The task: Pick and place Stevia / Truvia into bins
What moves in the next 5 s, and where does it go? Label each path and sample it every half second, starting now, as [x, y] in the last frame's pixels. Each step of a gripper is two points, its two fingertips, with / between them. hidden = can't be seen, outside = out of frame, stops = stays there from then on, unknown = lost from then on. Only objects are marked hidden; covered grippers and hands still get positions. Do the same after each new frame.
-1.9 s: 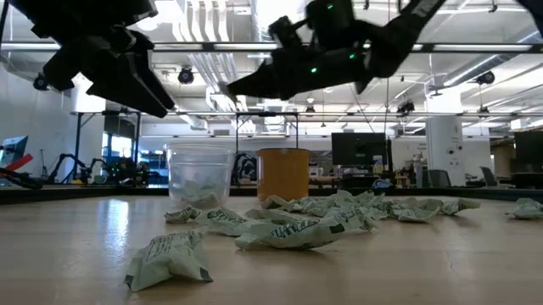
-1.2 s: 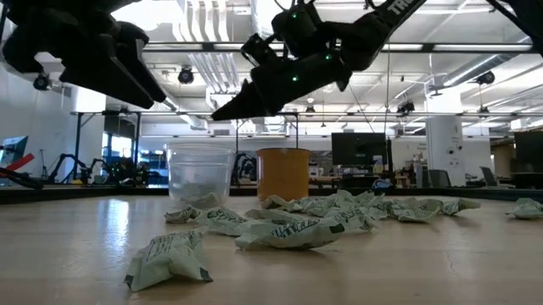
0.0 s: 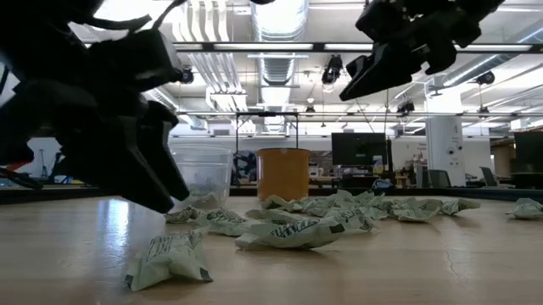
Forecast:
green sweetener packet: [183, 215] [187, 214] [201, 168] [188, 72] [192, 114] [191, 138] [191, 162] [190, 186] stops
green sweetener packet: [312, 202] [312, 202] [312, 202] [312, 202] [310, 201] [296, 177] [281, 154] [267, 130] [235, 144] [204, 181] [204, 181]
robot's left gripper: [186, 199]/[173, 210] [183, 217]/[174, 223] [186, 170]/[186, 171] [176, 78]/[176, 78] [179, 119]/[179, 119] [182, 121]/[186, 129] [183, 125]/[183, 130] [165, 123]/[155, 126] [161, 124]/[149, 126] [160, 125]/[147, 127] [181, 128]/[157, 130]
robot's right gripper: [349, 97]/[343, 99] [345, 117]/[340, 118] [319, 167]/[316, 167] [316, 183]/[312, 187] [315, 202]/[310, 203] [318, 204]/[313, 205] [313, 194]/[313, 194] [270, 136]/[270, 136] [225, 97]/[225, 97] [208, 143]/[208, 143] [267, 110]/[259, 113]

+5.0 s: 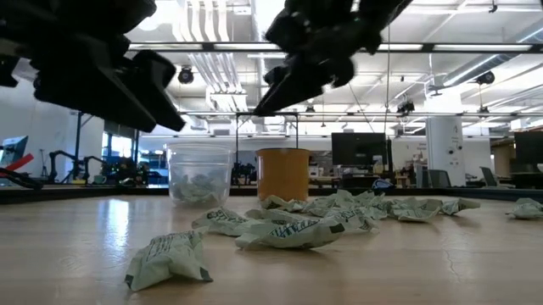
green sweetener packet: [224, 222] [224, 222] [225, 221] [226, 194] [215, 90] [204, 132] [199, 177] stops
green sweetener packet: [279, 203] [279, 203] [279, 203] [279, 203] [279, 203] [279, 203] [279, 203] [279, 203] [273, 205] [255, 163] [227, 133]
robot's left gripper: [181, 128]/[157, 130] [221, 179]/[194, 193] [236, 221]/[211, 237] [220, 213]/[219, 214] [203, 92]/[203, 92] [194, 129]/[194, 129] [194, 120]/[196, 128] [191, 101]/[193, 111] [180, 68]/[180, 72] [176, 61]/[173, 63] [165, 61]/[155, 60]
robot's right gripper: [267, 110]/[259, 113] [343, 114]/[334, 117] [347, 104]/[339, 107] [321, 142]/[315, 143] [303, 172]/[290, 176] [300, 179]/[286, 179] [293, 178]/[281, 176] [285, 194]/[274, 190] [277, 213]/[267, 208] [271, 193]/[270, 193] [223, 108]/[223, 108]

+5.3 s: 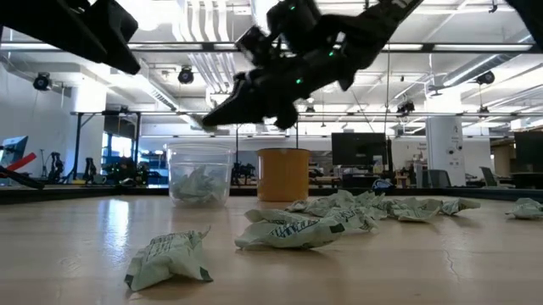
green sweetener packet: [203, 125] [197, 136] [194, 159] hidden hidden hidden hidden [193, 168] stops
green sweetener packet: [169, 259] [169, 259] [169, 259] [168, 260] [166, 261] [167, 250] [182, 190] [196, 131] [200, 133] [201, 151] [202, 169]
robot's left gripper: [136, 70]/[108, 60] [127, 72]/[93, 62] [151, 77]/[110, 73] [186, 111]/[116, 119] [210, 203]/[132, 220] [200, 251]/[144, 269] [195, 191]/[193, 191] [192, 109]/[192, 110] [193, 132]/[193, 135] [191, 121]/[191, 132] [154, 82]/[135, 82]
robot's right gripper: [204, 123]/[204, 123] [200, 134]/[200, 134] [239, 121]/[232, 120] [337, 122]/[324, 127] [371, 82]/[360, 89] [376, 76]/[365, 83] [375, 76]/[365, 82] [369, 70]/[359, 76] [367, 86]/[357, 91] [330, 135]/[317, 137] [303, 186]/[295, 186]

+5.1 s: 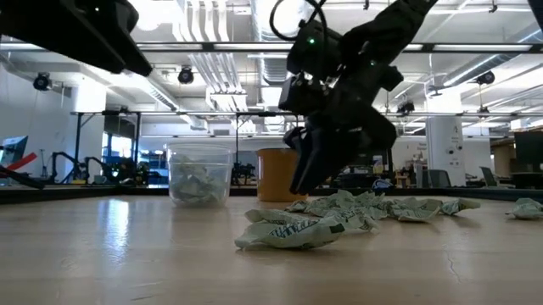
green sweetener packet: [301, 207] [301, 207] [277, 181] [233, 132] [218, 136] [210, 155] [204, 170] hidden hidden [204, 170] [204, 170]
green sweetener packet: [277, 219] [277, 219] [277, 219] [277, 219] [277, 219] [277, 219] [277, 219] [277, 219] [279, 219] [275, 189] [249, 162]
robot's left gripper: [149, 72]/[127, 70] [146, 61]/[123, 56] [145, 64]/[121, 60] [145, 64]/[121, 61] [146, 63]/[121, 60] [149, 65]/[125, 62] [225, 94]/[204, 107] [268, 178]/[252, 193] [273, 212]/[262, 225] [265, 200]/[264, 200] [212, 107]/[211, 108]
robot's right gripper: [301, 193]/[295, 192] [309, 204]/[304, 203] [283, 183]/[283, 183] [239, 130]/[239, 130] [208, 141]/[208, 141] [234, 134]/[231, 133] [338, 132]/[330, 135] [369, 97]/[364, 100] [379, 88]/[376, 91] stops

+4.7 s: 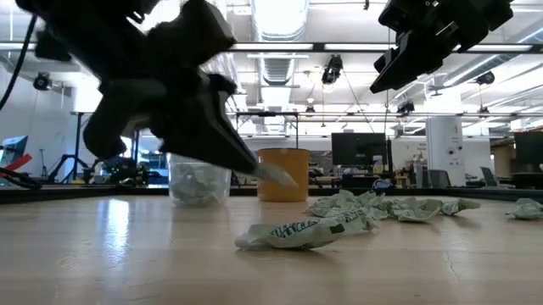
green sweetener packet: [272, 174] [233, 155] [194, 136] [195, 164] stops
green sweetener packet: [352, 201] [352, 201] [352, 201] [352, 201] [352, 201] [352, 201] [351, 192] [350, 183] [349, 174] [297, 167] [246, 161]
robot's left gripper: [252, 167]/[252, 167] [187, 113]/[187, 113] [183, 128]/[184, 130] [186, 126]/[188, 136] [181, 108]/[179, 113] [179, 99]/[176, 104] [178, 99]/[174, 103] [177, 99]/[174, 103] [174, 99]/[169, 104] [110, 147]/[81, 144] [95, 152]/[61, 149]
robot's right gripper: [377, 88]/[374, 91] [374, 85]/[370, 87] [368, 78]/[364, 81] [374, 109]/[367, 112] [356, 160]/[349, 163] [357, 183]/[351, 185] [352, 192]/[346, 194] [351, 199]/[349, 200] [340, 169]/[340, 169] [253, 90]/[253, 90] [192, 119]/[192, 119]

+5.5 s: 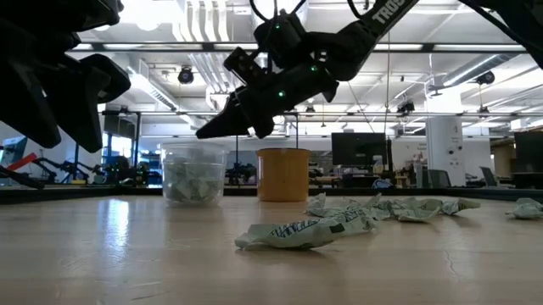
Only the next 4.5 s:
green sweetener packet: [316, 204] [316, 204] [316, 204] [316, 204] [316, 204] [316, 204] [311, 200] [280, 153] [203, 110] [186, 123]
robot's left gripper: [94, 149]/[59, 145] [157, 105]/[131, 104] [232, 108]/[226, 112] [296, 161]/[302, 166] [308, 183]/[316, 190] [307, 198]/[314, 204] [308, 203]/[308, 203] [276, 146]/[276, 146] [203, 112]/[203, 112] [185, 124]/[185, 124]
robot's right gripper: [198, 134]/[199, 133] [260, 101]/[253, 102] [391, 137]/[383, 141] [397, 111]/[395, 113] [400, 109]/[398, 110] [398, 108]/[396, 110] [398, 108]/[396, 110] [398, 108]/[396, 110] [396, 107]/[393, 108] [393, 105]/[391, 106]

